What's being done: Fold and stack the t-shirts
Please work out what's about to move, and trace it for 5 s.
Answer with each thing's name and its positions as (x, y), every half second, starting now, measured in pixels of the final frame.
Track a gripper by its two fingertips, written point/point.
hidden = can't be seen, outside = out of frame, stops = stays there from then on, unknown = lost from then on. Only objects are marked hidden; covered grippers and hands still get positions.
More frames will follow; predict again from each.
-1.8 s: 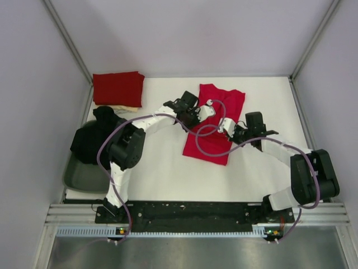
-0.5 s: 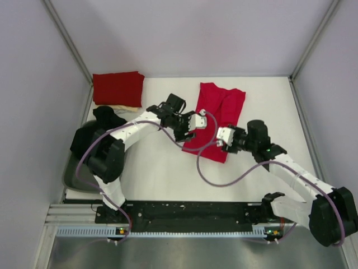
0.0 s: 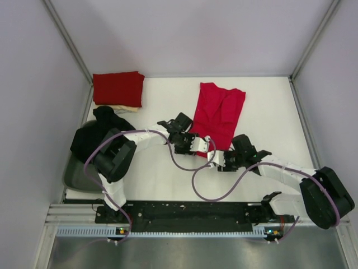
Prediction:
bright red t-shirt: (215, 122) (215, 124) (212, 143) (210, 146) (211, 142) (211, 138) (210, 135) (210, 133) (209, 133) (207, 131) (206, 128)
robot's left gripper: (189, 145)/(187, 154) (186, 154)/(186, 154) (182, 162)/(182, 162) (190, 129)/(190, 129) (196, 119)/(196, 119) (198, 116)/(198, 116) (197, 110)/(199, 112) (190, 90)/(196, 100) (177, 115)/(187, 122) (169, 125)/(180, 128) (177, 125)/(191, 125)
robot's right gripper: (222, 166)/(222, 158) (224, 165)/(224, 164) (231, 167)/(231, 166) (238, 139)/(238, 138) (239, 133)/(239, 132) (239, 129)/(240, 129) (238, 127)/(238, 126) (246, 114)/(253, 113) (235, 129)/(245, 132) (227, 123)/(229, 123) (221, 113)/(230, 116)

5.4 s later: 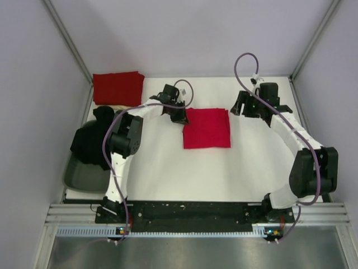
bright red t-shirt: (206, 128) (183, 112) (146, 92) (142, 88) (130, 83) (122, 83) stops
robot's left gripper: (189, 124)/(189, 124) (169, 101)/(169, 101) (146, 78)/(146, 78) (134, 72)/(134, 72) (114, 68)/(114, 68) (103, 68)/(103, 68) (88, 67)/(99, 73) (135, 75)/(142, 80) (135, 85)/(135, 85) (139, 85)/(139, 85) (140, 86)/(142, 89)
robot's right gripper: (231, 111)/(243, 112) (235, 113)/(253, 113) (239, 123)/(258, 122) (240, 124)/(260, 123) (241, 124)/(261, 123) (242, 126)/(262, 124) (242, 127)/(262, 125) stops

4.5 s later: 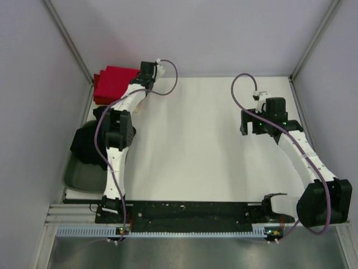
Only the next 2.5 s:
robot's left gripper: (139, 85)/(139, 85) (140, 87)/(142, 88) (145, 90)/(154, 98) (141, 106)/(154, 116) (127, 137)/(143, 143) (125, 137)/(142, 141)
robot's right gripper: (241, 129)/(261, 126) (241, 129)/(261, 126) (241, 129)/(261, 126) (240, 132)/(260, 130) (240, 140)/(259, 140) (241, 139)/(259, 140)

